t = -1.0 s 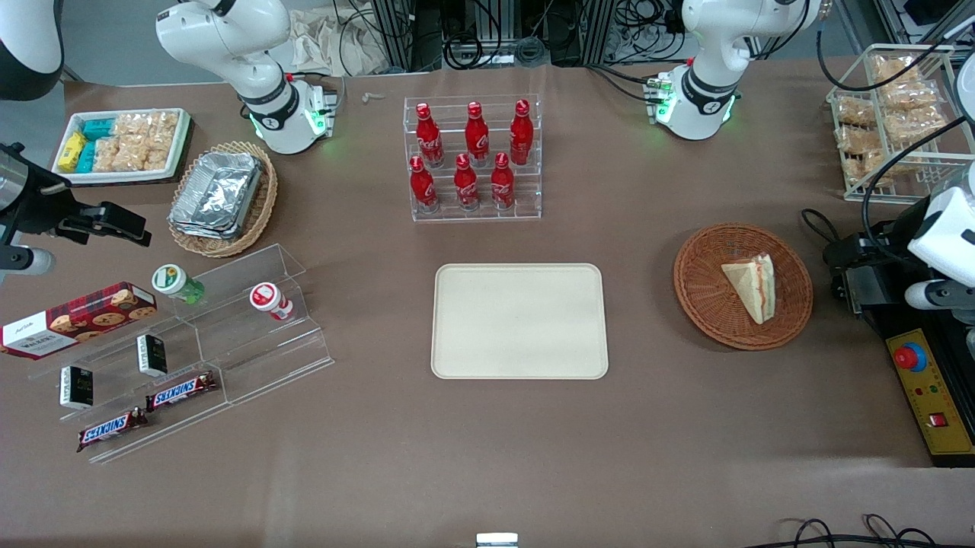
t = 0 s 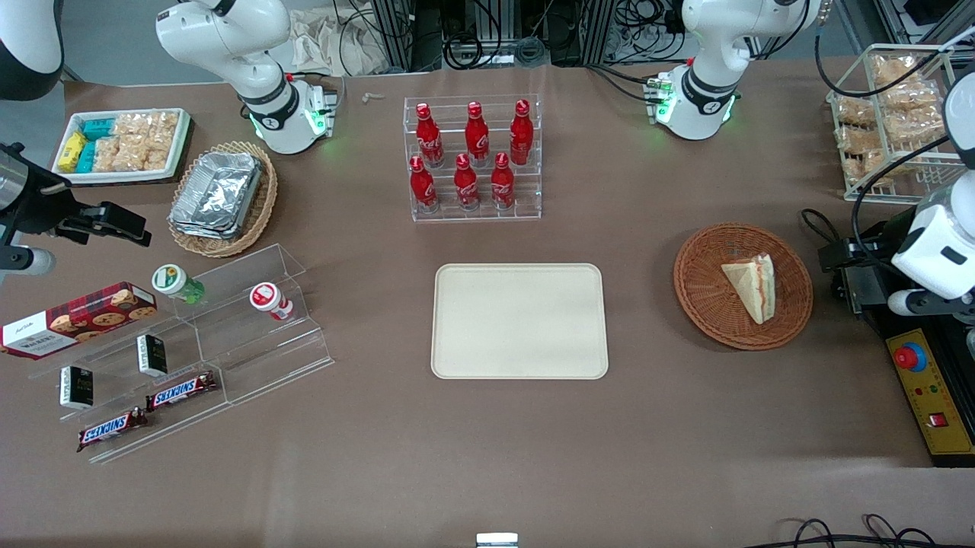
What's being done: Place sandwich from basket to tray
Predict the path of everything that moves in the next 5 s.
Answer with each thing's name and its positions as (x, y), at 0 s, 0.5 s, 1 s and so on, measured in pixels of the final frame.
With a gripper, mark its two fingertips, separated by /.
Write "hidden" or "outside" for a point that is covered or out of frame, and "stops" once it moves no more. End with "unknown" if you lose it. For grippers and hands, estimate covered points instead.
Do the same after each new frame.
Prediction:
triangular sandwich: (753, 285) (753, 285) (753, 285) (753, 285) (753, 285) (754, 286) (755, 288) (769, 290) (797, 291) (789, 287) (741, 287)
gripper: (825, 268)/(888, 262) (803, 254)/(859, 249) (772, 253)/(819, 243) (753, 270)/(792, 251) (745, 280)/(781, 259) (741, 280)/(775, 260) (747, 277)/(764, 266) (767, 277)/(774, 272) (805, 277)/(814, 272) (788, 272)/(797, 268) (745, 270)/(754, 267)

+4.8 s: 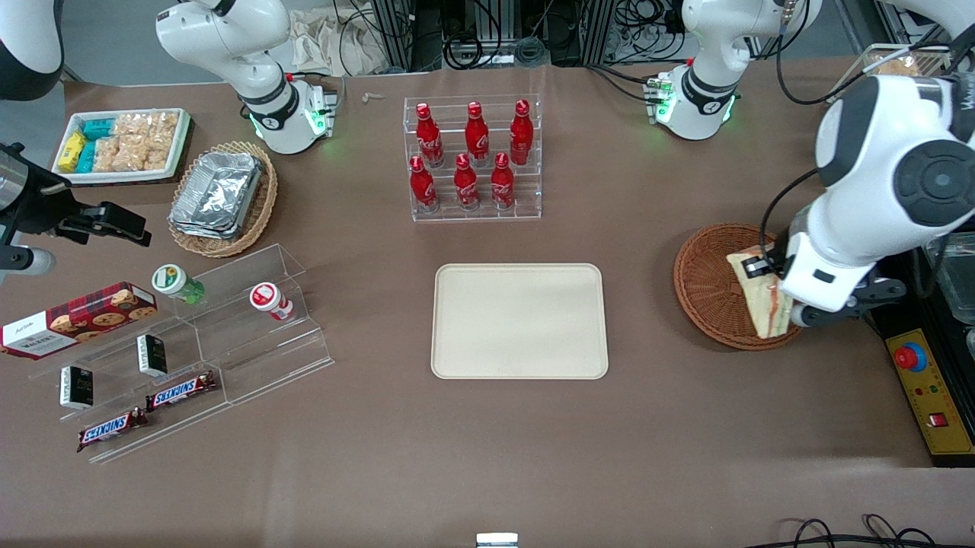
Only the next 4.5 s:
triangular sandwich: (765, 289) (686, 283) hidden hidden hidden (580, 321) stops
gripper: (762, 271)/(771, 268) (687, 266)/(696, 264) (622, 278)/(631, 277) (586, 299)/(594, 298) (581, 307)/(590, 306) (575, 318)/(606, 311) (638, 325)/(685, 309) (715, 317)/(768, 302) (785, 288)/(844, 279) (824, 271)/(886, 267)

